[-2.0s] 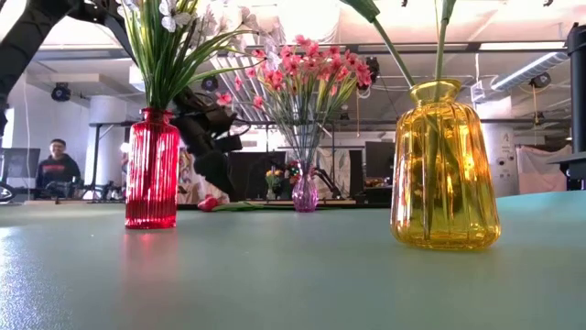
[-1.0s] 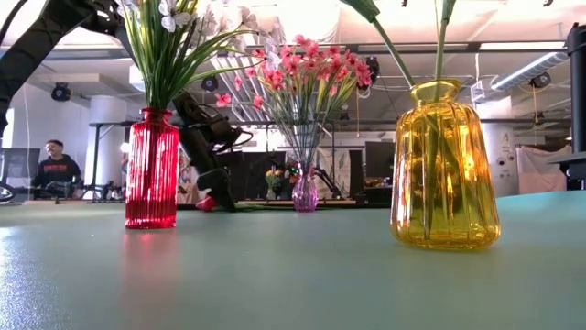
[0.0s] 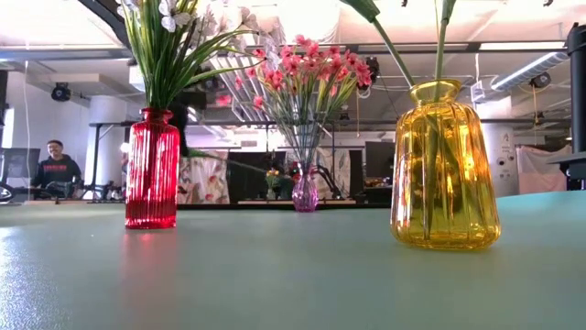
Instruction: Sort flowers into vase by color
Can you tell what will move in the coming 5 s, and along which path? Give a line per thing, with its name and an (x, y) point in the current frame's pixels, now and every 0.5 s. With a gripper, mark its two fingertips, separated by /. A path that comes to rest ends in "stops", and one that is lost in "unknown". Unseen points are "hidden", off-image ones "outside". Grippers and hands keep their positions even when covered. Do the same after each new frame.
red tulip with green stem: (207, 158) (188, 115) (187, 63) (215, 13) hidden hidden (389, 6) (405, 12) (422, 6) (424, 5) hidden
robot's left gripper: (187, 158)/(187, 158) (170, 120)/(170, 120) (158, 69)/(158, 69) (175, 11)/(175, 11) outside outside outside outside outside outside outside

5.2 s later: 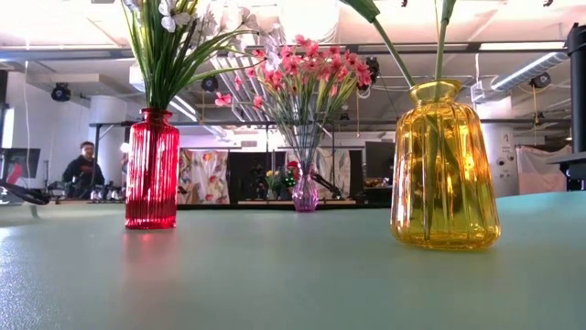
red tulip with green stem: hidden hidden hidden hidden hidden hidden hidden hidden hidden (447, 15) (422, 31)

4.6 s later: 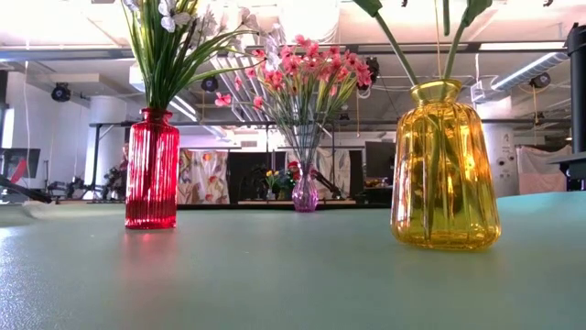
red tulip with green stem: (446, 16) (416, 35) (414, 39) (420, 29) (426, 27) (432, 37) (438, 47) (437, 51) (436, 59) (436, 69) (429, 87)

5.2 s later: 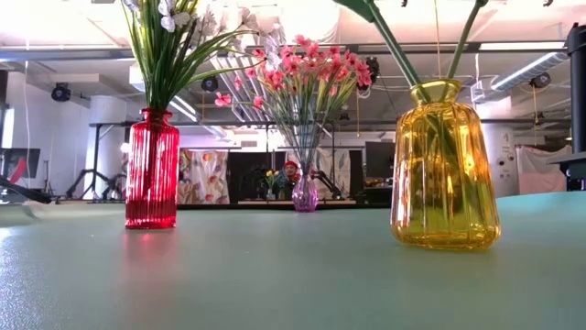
robot's left gripper: outside outside outside outside outside outside outside outside (114, 36)/(115, 34) (115, 43)/(116, 41) (115, 58)/(116, 56)
robot's right gripper: outside outside outside outside outside outside outside outside outside outside/(403, 2) (425, 19)/(425, 21)

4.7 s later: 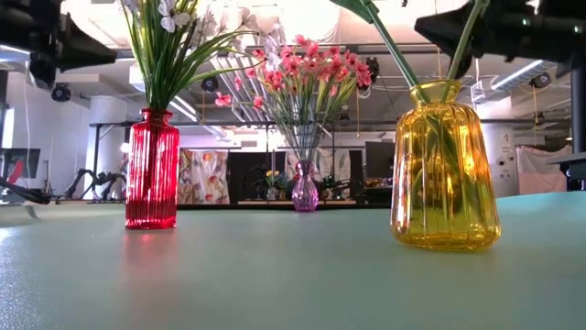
robot's left gripper: (116, 52)/(116, 50) (115, 59)/(116, 56) (116, 63)/(116, 60) (118, 91)/(119, 88) (119, 99)/(120, 96) stops
robot's right gripper: (412, 18)/(411, 20) (434, 20)/(433, 23) (447, 33)/(446, 35) (443, 47)/(442, 49) (442, 50)/(441, 52) (438, 67)/(438, 68) stops

